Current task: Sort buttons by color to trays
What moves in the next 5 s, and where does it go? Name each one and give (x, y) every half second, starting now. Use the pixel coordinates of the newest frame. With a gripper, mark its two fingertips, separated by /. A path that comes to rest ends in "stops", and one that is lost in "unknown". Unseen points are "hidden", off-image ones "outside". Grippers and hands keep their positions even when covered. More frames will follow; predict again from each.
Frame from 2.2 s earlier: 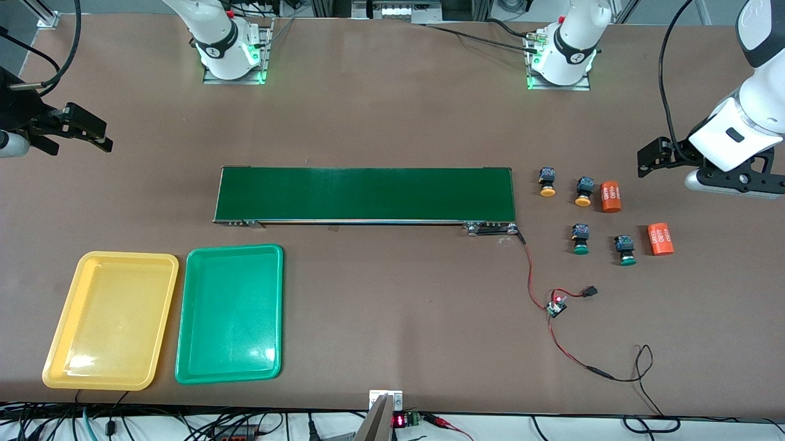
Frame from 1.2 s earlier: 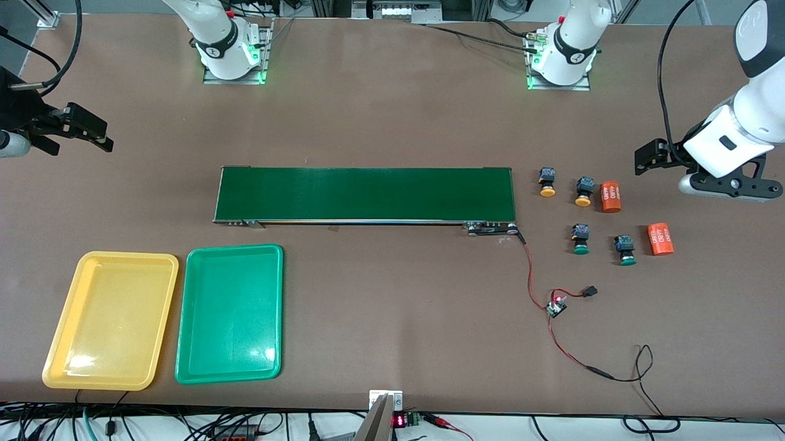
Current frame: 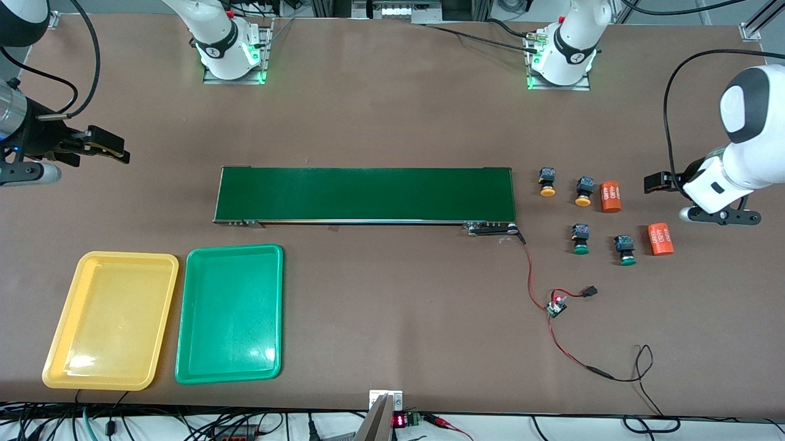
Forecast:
orange cylinder: (610, 196) (610, 196) (610, 196) (611, 197) (617, 201) (616, 199) (605, 191) (528, 185) (474, 184) (466, 187) (464, 190)
robot's left gripper: (646, 190)/(686, 193) (619, 201)/(653, 204) (606, 203)/(638, 205) (600, 200)/(628, 202) (603, 202)/(620, 204) (631, 207)/(649, 211) (623, 188)/(643, 196) (516, 163)/(527, 179) (465, 169)/(466, 187) (464, 181)/(465, 198) (467, 180)/(467, 207)
robot's right gripper: (80, 162)/(126, 159) (84, 155)/(130, 152) (89, 152)/(135, 149) stops

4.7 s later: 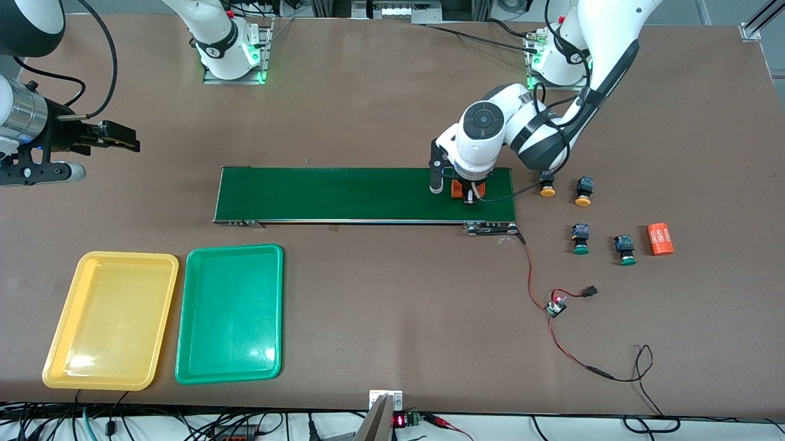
orange cylinder: (467, 189) (463, 190) (456, 192) (448, 192) (440, 192) (433, 192) (425, 192) (418, 192) (410, 192) (401, 192) (393, 192)
robot's left gripper: (465, 184)/(465, 200) (469, 177)/(470, 208) (497, 160)/(512, 194) (553, 181)/(591, 205) (636, 220)/(685, 236) (668, 225)/(712, 234) (659, 226)/(696, 225) (647, 237)/(679, 236) (643, 241)/(671, 240) (648, 242)/(675, 242) (650, 239)/(668, 240)
robot's right gripper: (91, 151)/(136, 148) (91, 151)/(136, 148) (91, 151)/(136, 148) (91, 151)/(136, 148) (92, 152)/(137, 148) (96, 151)/(140, 147) (123, 137)/(165, 133) (159, 129)/(198, 125) (197, 128)/(237, 126) (202, 133)/(241, 132) (202, 133)/(241, 132)

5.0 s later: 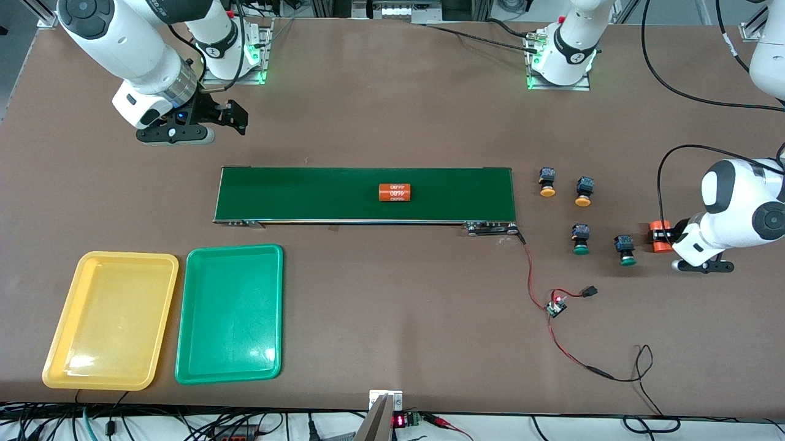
orange cylinder: (394, 192) (387, 192) (379, 192) (370, 192) (362, 192) (354, 192) (346, 192) (339, 192) (331, 192) (323, 192) (316, 192)
orange cylinder: (661, 235) (669, 231) (638, 205) (610, 183) (494, 186) (479, 191) (466, 195) (459, 196) (451, 193) (443, 191) (435, 191)
robot's left gripper: (650, 239)/(667, 239) (657, 234)/(676, 235) (641, 214)/(662, 218) (583, 182)/(599, 195) (511, 177)/(518, 194) (476, 184)/(478, 200) (467, 182)/(469, 208) (495, 163)/(506, 196) (538, 181)/(565, 212) (582, 224)/(620, 246) (619, 249)/(661, 261)

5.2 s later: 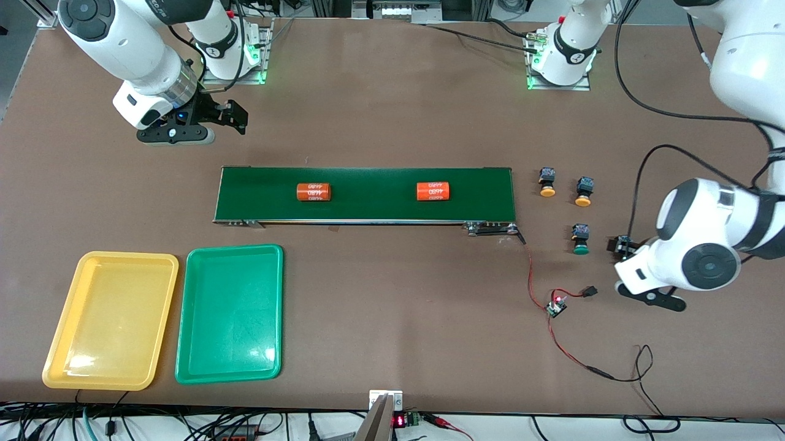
orange cylinder: (313, 192) (306, 192) (299, 192) (292, 191) (284, 191) (277, 191) (269, 191) (261, 191) (254, 191) (247, 191) (240, 191)
orange cylinder: (433, 191) (426, 191) (419, 191) (411, 191) (404, 191) (396, 191) (388, 191) (381, 191) (374, 191) (366, 191) (359, 191)
green push button: (580, 239) (580, 239) (580, 239) (580, 239) (580, 239) (591, 243) (595, 244) hidden hidden hidden (442, 190)
robot's left gripper: (617, 248)/(657, 258) (589, 249)/(623, 255) (577, 244)/(610, 250) (565, 233)/(596, 238) (573, 232)/(587, 234) (582, 236)/(596, 238) (573, 229)/(588, 232) (507, 199)/(523, 203) (449, 181)/(463, 183) (441, 185)/(465, 186) (455, 187)/(491, 186)

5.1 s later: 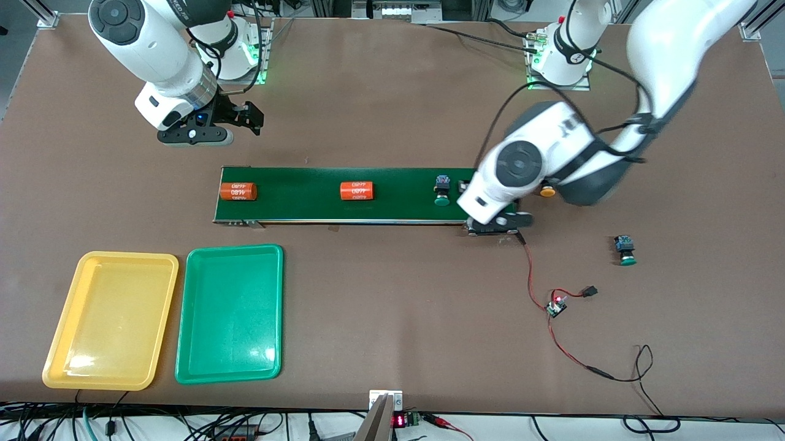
orange cylinder: (238, 191) (231, 192) (222, 195) (211, 200) (186, 204) stops
orange cylinder: (357, 191) (349, 191) (341, 191) (334, 191) (326, 191) (318, 191) (311, 191) (303, 191) (295, 191) (287, 190) (280, 190)
green push button: (442, 190) (434, 190) (426, 190) (419, 190) (411, 190) (403, 190) (396, 190) (388, 190) (381, 190) (374, 190) (370, 190)
green push button: (626, 250) hidden (626, 250) (626, 250) (625, 250) (618, 247) hidden hidden hidden (454, 192) (447, 191)
robot's left gripper: (469, 190)/(506, 187) (565, 226)/(604, 222) (616, 244)/(653, 246) (612, 247)/(646, 249) (608, 241)/(632, 242) (606, 238)/(621, 240) (551, 206)/(566, 211) (465, 180)/(480, 183) (455, 182)/(480, 185) (464, 189)/(498, 192) (526, 195)/(562, 198)
robot's right gripper: (217, 133)/(256, 132) (216, 134)/(255, 133) (235, 144)/(273, 144) (270, 153)/(307, 150) (290, 161)/(325, 157) (291, 165)/(327, 162) (296, 172)/(331, 170) (302, 177)/(337, 177) (314, 179)/(349, 179) (328, 184)/(362, 186) (335, 185)/(368, 187)

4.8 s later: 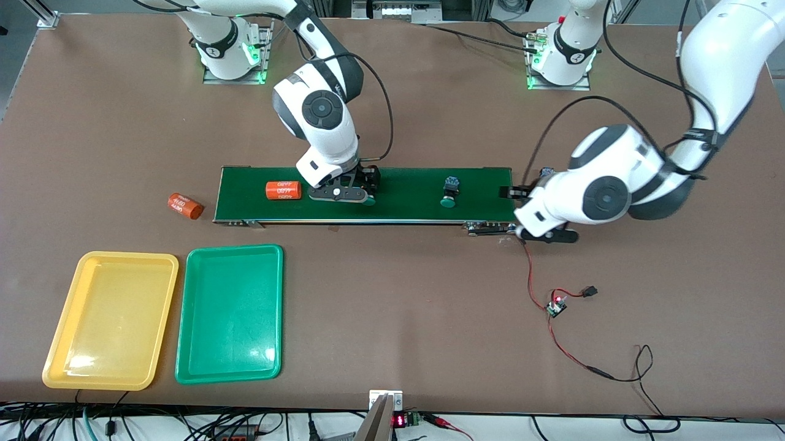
orange cylinder: (185, 206) (185, 206) (185, 206) (185, 206) (185, 206) hidden hidden hidden hidden hidden (153, 238)
orange cylinder: (283, 190) (275, 190) (268, 190) (260, 190) hidden hidden hidden (231, 190) (219, 196) (208, 201) (203, 180)
green push button: (370, 190) hidden hidden hidden hidden hidden hidden (227, 267) stops
green push button: (450, 191) (442, 191) (435, 191) (427, 191) (419, 191) (412, 191) (404, 191) (395, 191) (387, 191) (379, 191) (371, 191)
yellow push button: (547, 183) (547, 183) (547, 183) (547, 183) (547, 183) (547, 183) (547, 183) (543, 183) (502, 187) (460, 192) (449, 191)
robot's left gripper: (504, 192)/(539, 194) (548, 200)/(584, 201) (555, 201)/(591, 202) (558, 208)/(592, 212) (542, 192)/(574, 196) (534, 179)/(565, 181) (534, 179)/(554, 180) (544, 182)/(558, 183) (498, 183)/(513, 185) (446, 185)/(464, 184) (447, 188)/(480, 187)
robot's right gripper: (334, 185)/(367, 187) (338, 188)/(371, 190) (342, 188)/(373, 190) (349, 191)/(364, 192) (297, 206)/(313, 209) (219, 248)/(237, 248) (218, 265)/(234, 265) (221, 267)/(236, 267) (217, 269)/(234, 270) (211, 265)/(246, 264) (254, 210)/(289, 212)

